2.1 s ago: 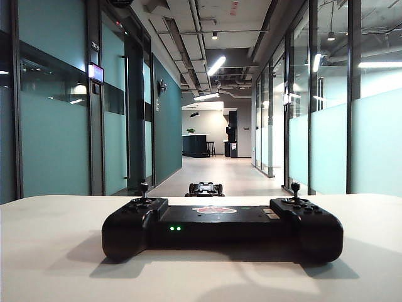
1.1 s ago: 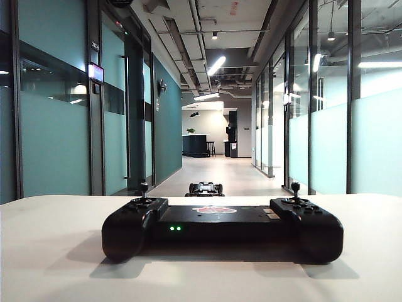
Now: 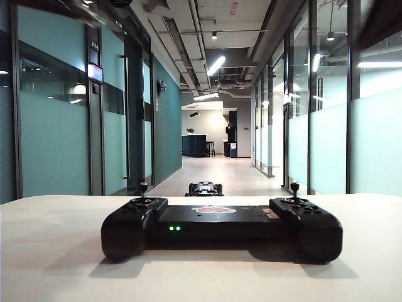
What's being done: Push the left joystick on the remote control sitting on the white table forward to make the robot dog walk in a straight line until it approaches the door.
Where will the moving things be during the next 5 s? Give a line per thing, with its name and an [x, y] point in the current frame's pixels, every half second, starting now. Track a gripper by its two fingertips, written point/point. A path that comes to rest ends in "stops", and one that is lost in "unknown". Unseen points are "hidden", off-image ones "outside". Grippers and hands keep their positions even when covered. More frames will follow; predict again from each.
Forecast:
robot's left gripper: [103, 24]/[103, 24] [119, 39]/[119, 39] [121, 39]/[121, 39] [122, 38]/[122, 38] [122, 38]/[122, 38] [122, 38]/[122, 38] [122, 38]/[122, 38] [124, 37]/[124, 37] [128, 86]/[128, 86] [157, 166]/[157, 166] [168, 182]/[168, 182]
robot's right gripper: [367, 43]/[367, 43] [317, 108]/[326, 110] [296, 175]/[362, 186] [287, 209]/[352, 215] [284, 219]/[349, 225] [282, 232]/[347, 237] [268, 245]/[333, 244] [288, 256]/[328, 255] [290, 255]/[331, 256] [296, 256]/[337, 256] [297, 256]/[338, 257]

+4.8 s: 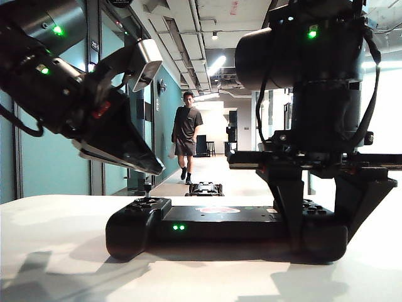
robot dog: [205, 190] [205, 190] [205, 190] [205, 190] [205, 190] [207, 188] [214, 183] [218, 178] [219, 173] stops
robot's left gripper: [167, 176]/[167, 176] [169, 193]/[169, 193] [172, 201]/[172, 201] [174, 201]/[174, 201] [176, 197]/[176, 197] [177, 196]/[177, 196] [178, 197]/[178, 197] [178, 197]/[178, 197] [166, 116]/[166, 116] [79, 3]/[79, 3] [50, 12]/[50, 12]
robot's right gripper: [297, 256]/[338, 257] [298, 256]/[339, 257] [299, 257]/[340, 257] [298, 257]/[340, 257] [298, 257]/[339, 257] [298, 257]/[339, 257] [298, 257]/[339, 257] [298, 257]/[339, 257] [299, 257]/[340, 257] [279, 236]/[345, 232] [324, 101]/[342, 103]

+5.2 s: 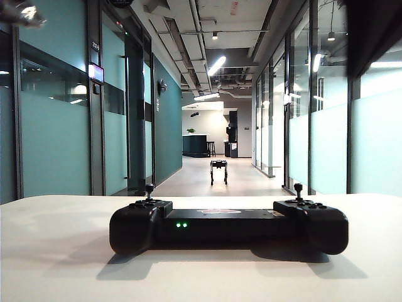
robot's left gripper: [39, 25]/[39, 25] [27, 55]/[27, 55] [13, 45]/[13, 45] outside outside outside outside outside stops
robot's right gripper: [358, 73]/[358, 73] [345, 27]/[345, 27] [346, 26]/[346, 26] [346, 26]/[346, 26] [345, 27]/[346, 27] [345, 27]/[346, 27] [346, 27]/[346, 27] [346, 27]/[346, 27] [350, 31]/[350, 31] outside outside

